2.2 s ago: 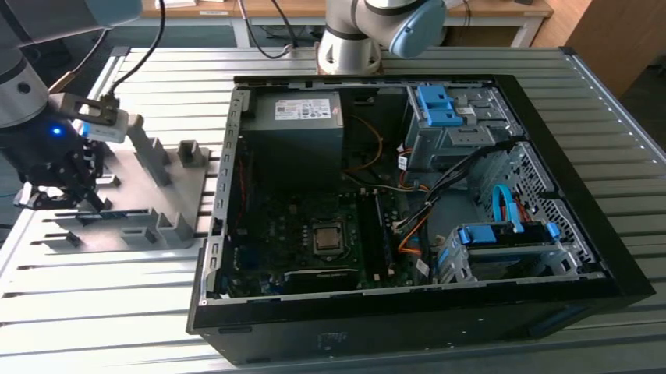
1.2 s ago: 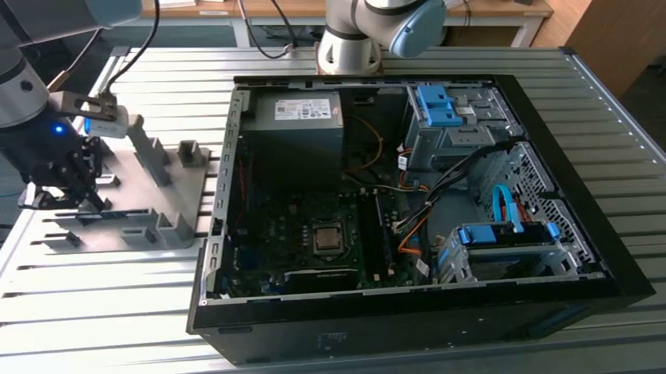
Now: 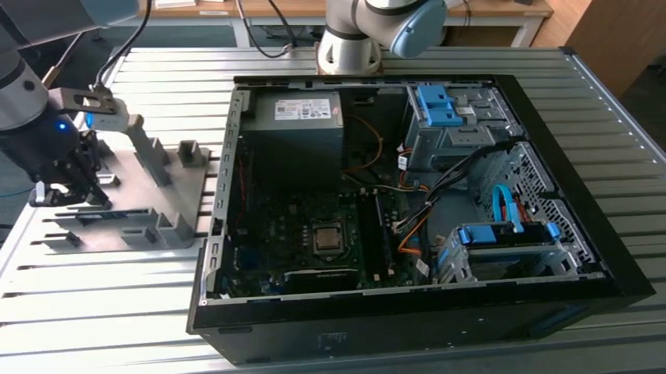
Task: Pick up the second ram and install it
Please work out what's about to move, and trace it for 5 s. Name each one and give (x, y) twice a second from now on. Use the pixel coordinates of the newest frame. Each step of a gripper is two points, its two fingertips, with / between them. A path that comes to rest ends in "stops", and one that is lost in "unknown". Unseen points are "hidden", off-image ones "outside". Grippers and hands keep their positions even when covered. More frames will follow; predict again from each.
gripper: (98, 204)/(98, 204) (98, 204)/(98, 204) (99, 202)/(98, 205) (101, 198)/(96, 210) (100, 199)/(96, 210) (100, 199)/(96, 210) (99, 201)/(96, 213) (100, 202)/(97, 214) (102, 205)/(99, 216) stops

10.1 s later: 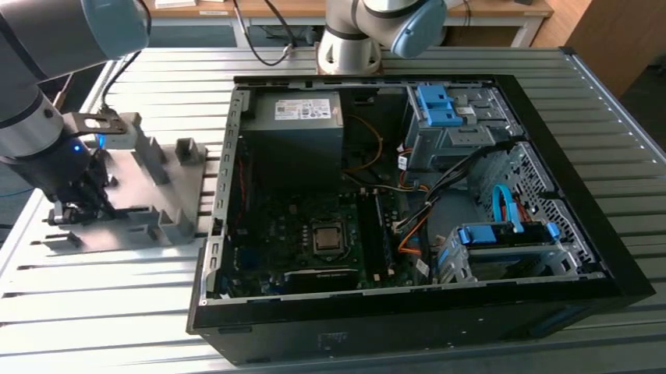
green RAM stick: (105, 217) (105, 217) (104, 217) (104, 217) (104, 217) (104, 217) (104, 216) (104, 216) (103, 216) (99, 212) (95, 208)

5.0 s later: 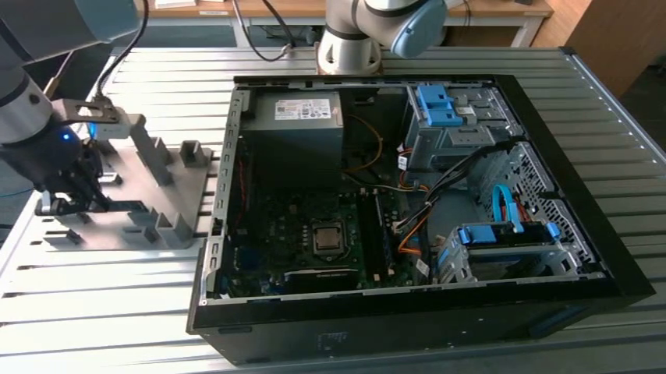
green RAM stick: (95, 208) (93, 206) (91, 203) (89, 201) (87, 199) (86, 198) (84, 196) (82, 195) (81, 193) stops
gripper: (102, 209)/(101, 212) (99, 206)/(98, 209) (97, 204)/(96, 207) (96, 203)/(95, 205) (94, 201)/(93, 204) (93, 200)/(92, 202) (92, 198)/(91, 201) (90, 197)/(89, 199) (89, 196)/(88, 198) stops

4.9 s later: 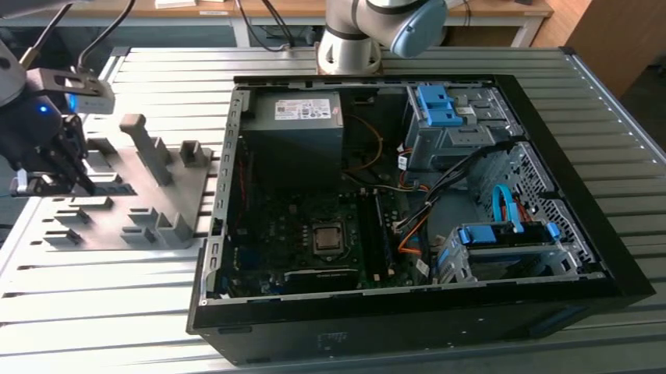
green RAM stick: (79, 190) (78, 189) (76, 187) (73, 183) (68, 178) (63, 172) (58, 167) (55, 163) (51, 159) (47, 156) (44, 152)
gripper: (87, 193)/(86, 196) (86, 192)/(85, 195) (84, 190)/(83, 193) (81, 187)/(80, 190) (76, 181)/(75, 184) (72, 176)/(70, 179) (67, 172)/(66, 174) (63, 167)/(62, 170) (60, 163)/(58, 166) (56, 160)/(55, 162) (53, 156)/(51, 159)

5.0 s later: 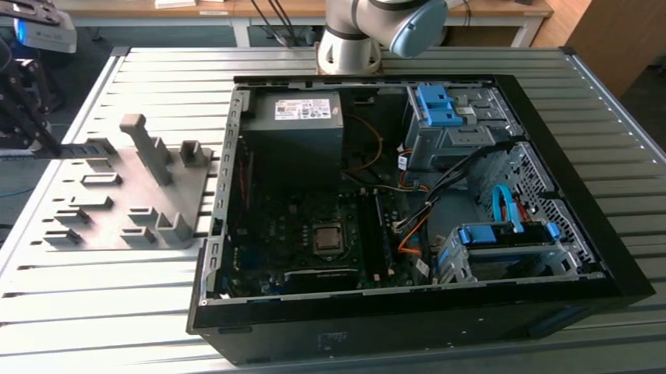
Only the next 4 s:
green RAM stick: (44, 152) (40, 147) (36, 143) (32, 139) (28, 135) (25, 131) (20, 124) (18, 121) (17, 119)
gripper: (53, 156)/(51, 159) (49, 152)/(47, 154) (45, 147)/(44, 150) (42, 144)/(40, 146) (38, 140)/(37, 143) (35, 136)/(33, 139) (29, 129)/(27, 132) (25, 125)/(23, 128) (25, 125)/(23, 128)

